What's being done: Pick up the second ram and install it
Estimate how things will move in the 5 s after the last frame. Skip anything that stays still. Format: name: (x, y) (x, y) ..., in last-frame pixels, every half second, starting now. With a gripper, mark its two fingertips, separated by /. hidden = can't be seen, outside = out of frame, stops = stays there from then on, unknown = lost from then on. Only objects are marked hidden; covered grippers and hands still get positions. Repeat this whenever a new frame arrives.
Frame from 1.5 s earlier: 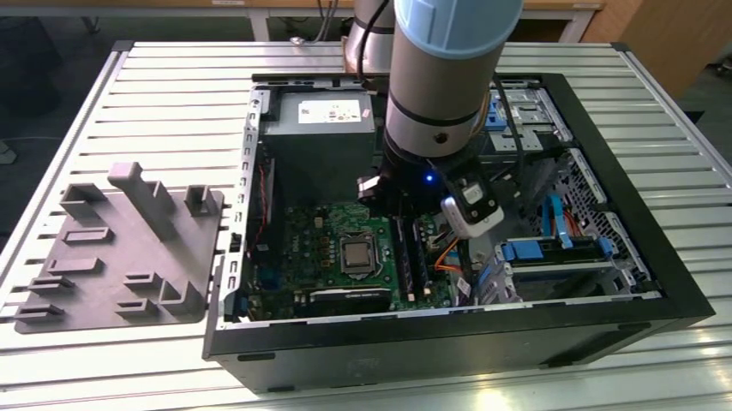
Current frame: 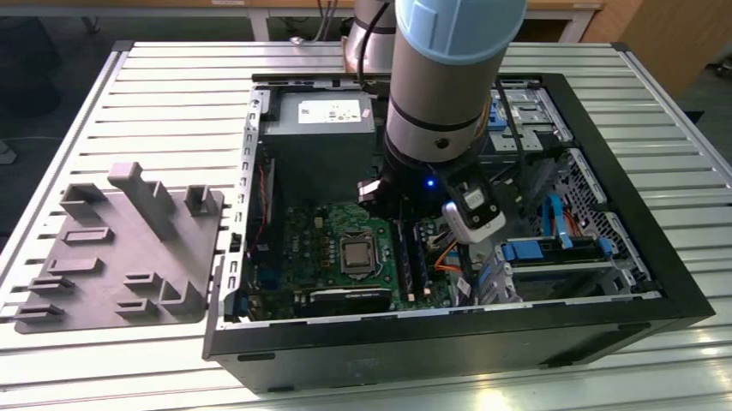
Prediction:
gripper: (408, 231)/(408, 231) (408, 232)/(408, 232) (408, 233)/(408, 233) (408, 234)/(408, 234) (409, 235)/(408, 235) (409, 236)/(408, 236) (409, 237)/(409, 237) (409, 239)/(409, 239) (410, 241)/(409, 241) stops

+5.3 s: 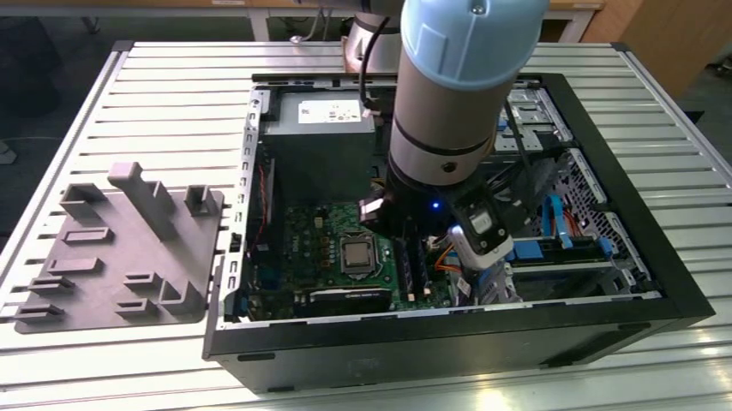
gripper: (411, 247)/(410, 247) (411, 250)/(411, 250) (412, 253)/(411, 253) (412, 255)/(411, 255) (412, 258)/(412, 258) (412, 260)/(412, 260) (413, 263)/(412, 263) stops

